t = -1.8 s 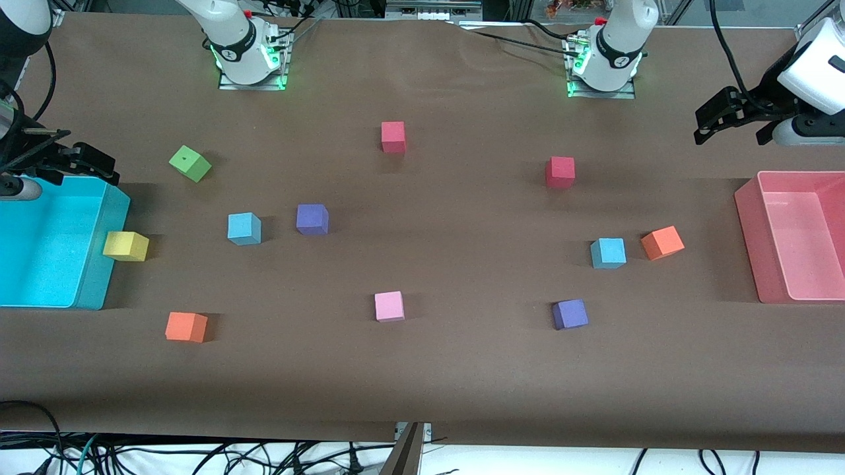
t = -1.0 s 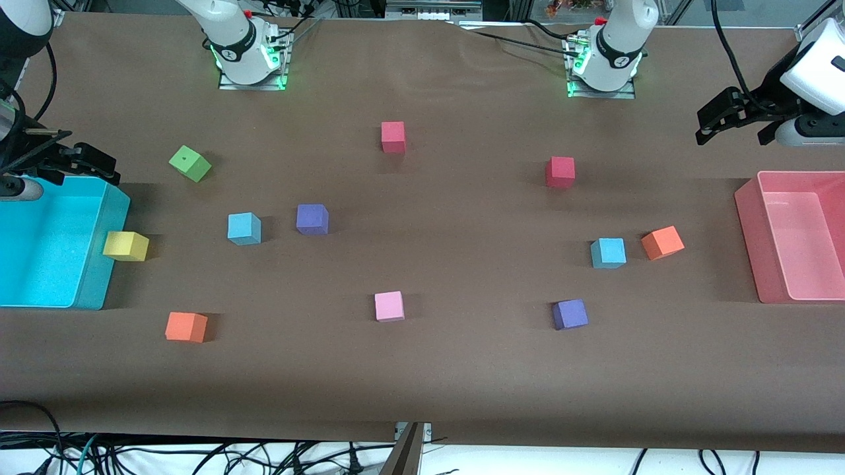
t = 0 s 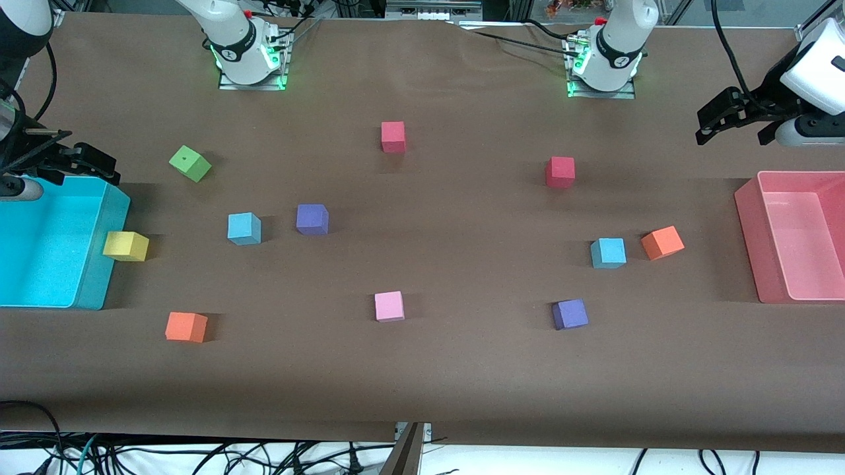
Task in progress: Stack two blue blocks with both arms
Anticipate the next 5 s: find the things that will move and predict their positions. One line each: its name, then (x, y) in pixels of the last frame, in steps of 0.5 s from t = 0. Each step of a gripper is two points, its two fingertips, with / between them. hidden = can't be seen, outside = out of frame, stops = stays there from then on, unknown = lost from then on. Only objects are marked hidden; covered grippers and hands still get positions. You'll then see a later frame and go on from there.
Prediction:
robot's left gripper: (700, 139)/(758, 138) (700, 139)/(757, 138) (701, 139)/(758, 138) (693, 145)/(750, 145) (694, 152)/(751, 152) (695, 150)/(752, 150) (707, 153)/(763, 155) (715, 153)/(772, 156) stops
robot's right gripper: (67, 181)/(117, 181) (67, 181)/(117, 181) (67, 181)/(117, 181) (67, 181)/(118, 181) (92, 188)/(140, 187) (169, 223)/(211, 218) (209, 234)/(246, 230) (217, 229)/(253, 226) (221, 228)/(256, 225) (231, 228)/(253, 226) (231, 231)/(252, 229)

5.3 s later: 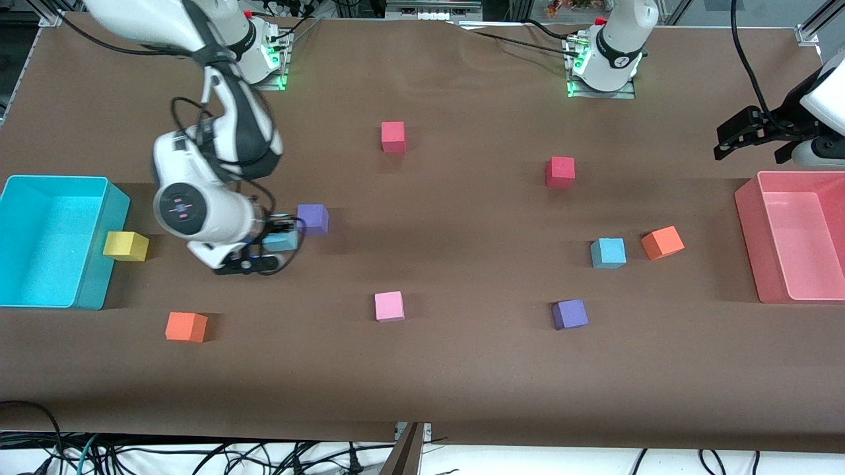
light blue block: (280, 235) (376, 229) (425, 219) (435, 216) stops
robot's left gripper: (718, 154)/(774, 157) (718, 154)/(774, 157) (719, 155)/(775, 157) (718, 156)/(773, 158) (716, 159)/(771, 161) (709, 176)/(762, 178) (684, 203)/(733, 205) (658, 229)/(702, 231) (628, 248)/(668, 250) (602, 255)/(637, 258) (592, 253)/(626, 257)
robot's right gripper: (266, 230)/(286, 228) (364, 217)/(383, 218) (416, 209)/(434, 210) (424, 209)/(452, 211) (426, 213)/(460, 214) (413, 217)/(448, 207) (404, 232)/(432, 209) (401, 226)/(421, 198) (408, 227)/(422, 196) stops

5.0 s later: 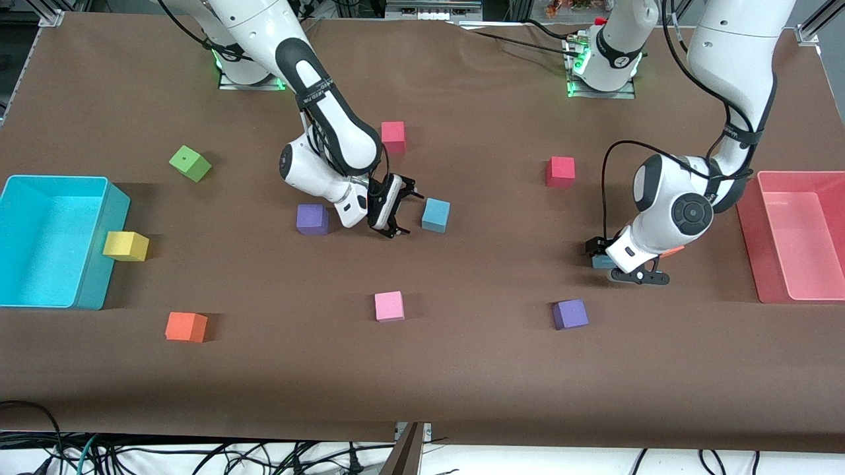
light blue block: (609, 252) (613, 254) (602, 246) (590, 237) hidden hidden hidden hidden hidden hidden hidden
robot's left gripper: (592, 253)/(626, 257) (598, 256)/(619, 258) (606, 245)/(630, 249) (548, 227)/(573, 230) (476, 207)/(500, 209) (442, 205)/(464, 206) (429, 207)/(451, 206) (424, 208)/(446, 207) (423, 209)/(445, 208) (422, 208)/(445, 207) (415, 207)/(451, 206)

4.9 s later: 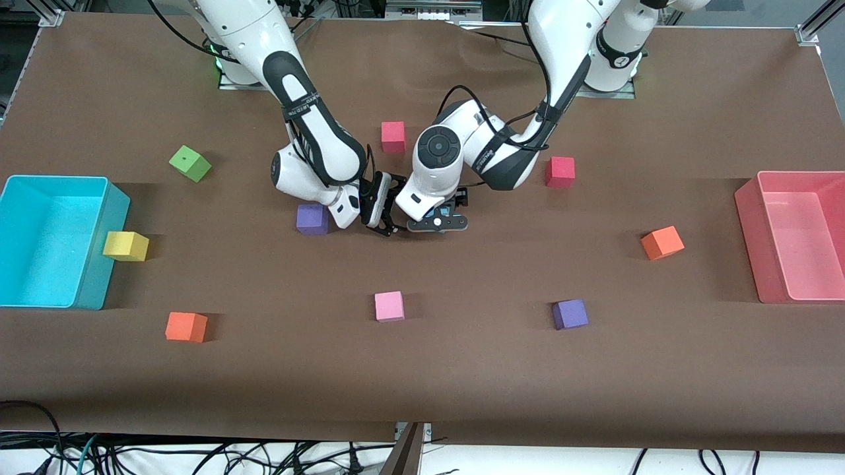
robot's left gripper: (416, 207)/(451, 206) (415, 210)/(451, 208) (438, 209)/(477, 204) (565, 193)/(610, 188) (665, 180)/(714, 180) (676, 172)/(726, 171) (680, 170)/(731, 170) stops
robot's right gripper: (405, 228)/(415, 195) (405, 227)/(415, 195) (406, 227)/(415, 195) (406, 226)/(416, 194) (389, 220)/(400, 186) (336, 216)/(348, 180) (192, 192)/(217, 158) (146, 174)/(193, 175) (112, 192)/(157, 197) (42, 178)/(95, 179) (68, 184)/(117, 185)

